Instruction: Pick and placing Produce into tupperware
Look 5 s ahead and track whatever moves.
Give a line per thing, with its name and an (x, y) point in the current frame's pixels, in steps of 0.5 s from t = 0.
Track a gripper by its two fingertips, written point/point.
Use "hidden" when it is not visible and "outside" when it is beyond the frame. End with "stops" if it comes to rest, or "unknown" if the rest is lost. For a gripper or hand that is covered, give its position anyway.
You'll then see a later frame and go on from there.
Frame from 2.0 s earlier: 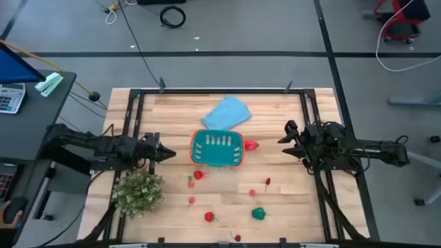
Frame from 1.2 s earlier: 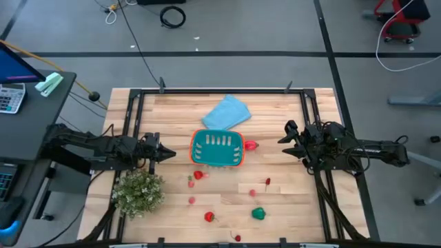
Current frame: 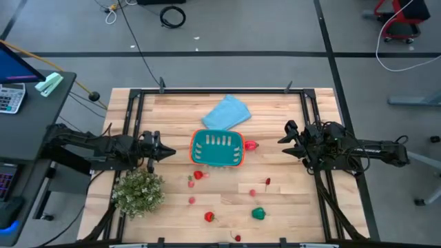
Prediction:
large pinkish-red fruit: (251, 145) (251, 145) (251, 145) (251, 145) (251, 145) (251, 145) (251, 145) (250, 145) (249, 145) (245, 127) (222, 144)
robot's left gripper: (176, 151)/(176, 153) (176, 149)/(175, 153) (176, 148)/(175, 154) (176, 141)/(175, 146) (175, 139)/(174, 144) stops
robot's right gripper: (282, 151)/(278, 142) (284, 147)/(280, 139) (287, 147)/(282, 140) (281, 148)/(277, 139) (268, 141)/(269, 127) (262, 151)/(261, 139) (253, 155)/(251, 142) (248, 154)/(246, 142) (245, 149)/(245, 140) (245, 134)/(246, 125) (222, 150)/(221, 139)

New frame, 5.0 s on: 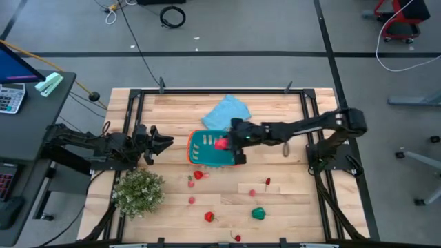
large pinkish-red fruit: (222, 144) (221, 150) (221, 153) stops
robot's left gripper: (174, 139)/(173, 142) (174, 139)/(174, 142) (173, 136)/(173, 139) (186, 159)/(186, 163) (195, 181)/(196, 186) (190, 178)/(191, 182) (192, 177)/(193, 182) (193, 181)/(194, 185) (191, 182)/(192, 186) (192, 183)/(192, 185) (212, 175)/(212, 176)
robot's right gripper: (222, 150)/(221, 139) (219, 160)/(216, 148) (225, 136)/(225, 121) (253, 132)/(257, 119) (262, 139)/(266, 127) (260, 138)/(263, 126) stops

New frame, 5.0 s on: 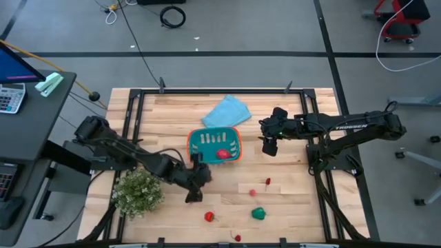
dark red cherry: (268, 182) (268, 182) (268, 182) hidden hidden hidden hidden hidden (213, 146) (207, 155) (204, 156)
robot's left gripper: (212, 175)/(212, 176) (206, 139)/(206, 141) (211, 139)/(213, 147) (221, 139)/(223, 146) (226, 136)/(227, 143) (224, 136)/(224, 144) (211, 138)/(212, 143) (191, 135)/(191, 136) (184, 135)/(185, 137) (184, 146)/(184, 146) (183, 173)/(184, 176)
robot's right gripper: (258, 138)/(262, 126) (258, 137)/(261, 126) (258, 142)/(261, 130) (274, 182)/(271, 172) (268, 185)/(265, 175) (265, 185)/(263, 176) (263, 176)/(263, 175) (247, 149)/(247, 149) (214, 144)/(214, 144) (208, 148)/(209, 143) (228, 146)/(229, 138)

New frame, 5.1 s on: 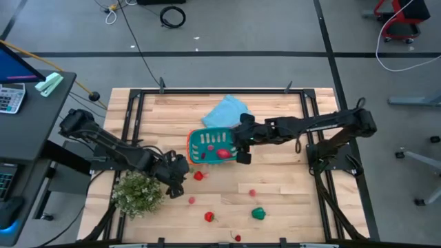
small pink berry: (210, 147) (210, 147) (210, 147) (210, 147) (210, 147) (210, 147) (210, 147) (213, 147) (216, 147) (217, 146) (219, 143)
red strawberry with green leaf: (198, 176) (198, 176) (198, 176) (200, 175) (201, 175) (203, 168) (204, 153) (204, 143) hidden (207, 150) (205, 147)
robot's left gripper: (185, 175)/(186, 179) (183, 168)/(186, 175) (186, 165)/(189, 171) (190, 166)/(193, 172) (192, 169)/(193, 171) (200, 180)/(200, 181) (198, 147)/(199, 148) (198, 143)/(199, 147) (210, 169)/(210, 175) (210, 171)/(209, 178) (212, 166)/(211, 175)

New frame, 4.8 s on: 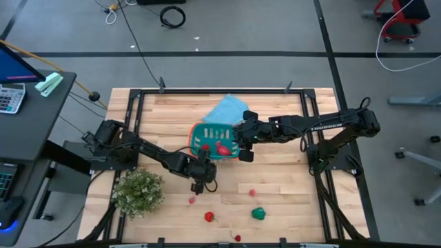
teal basket with orange handles: (216, 141) (216, 141) (216, 139) (216, 139) (216, 139) (220, 136) (224, 135) stops
large pinkish-red fruit: (223, 151) (223, 152) (224, 149) (225, 147) (226, 147) (229, 146) (232, 145) stops
small pink berry: (218, 144) (219, 142) (218, 143) (218, 143) (219, 142) (224, 139) (227, 138) stops
red strawberry with green leaf: (205, 147) (204, 147) (205, 148) (206, 146) (206, 146) (209, 144) (212, 142) (213, 142) hidden hidden hidden
robot's left gripper: (211, 167)/(210, 175) (211, 169)/(210, 177) (212, 170)/(211, 178) (208, 175)/(210, 182) (207, 172)/(210, 178) (211, 162)/(215, 169) (213, 162)/(215, 166) (208, 165)/(209, 166) (216, 135)/(217, 139) (216, 132)/(219, 141) (224, 134)/(226, 143)
robot's right gripper: (232, 141)/(233, 134) (233, 141)/(233, 134) (233, 141)/(233, 134) (233, 141)/(233, 134) (233, 141)/(234, 135) (233, 141)/(234, 135) (233, 141)/(234, 135) (233, 141)/(234, 135) (234, 141)/(235, 135) (249, 166)/(249, 160) (255, 190)/(255, 183)

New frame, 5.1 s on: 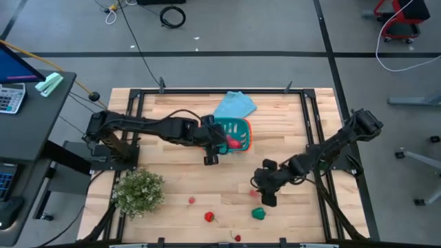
small pink berry: (252, 193) (252, 193) (224, 196) (223, 196) hidden hidden (240, 135) (240, 129) hidden (220, 140) (220, 140)
robot's left gripper: (222, 137)/(223, 146) (219, 143)/(220, 152) (219, 144)/(220, 153) (213, 151)/(215, 160) (211, 160)/(212, 169) (210, 161)/(211, 169) (197, 163)/(199, 168) (194, 179)/(195, 184) (194, 180)/(196, 190) (190, 194)/(193, 204) (191, 191)/(194, 201)
robot's right gripper: (257, 192)/(257, 184) (255, 199)/(255, 191) (249, 198)/(249, 190) (228, 197)/(228, 188) (222, 201)/(221, 192) (225, 196)/(225, 190) (235, 163)/(235, 161) (233, 133)/(234, 131) (230, 136)/(232, 130) (231, 133)/(234, 124) (231, 133)/(234, 124)

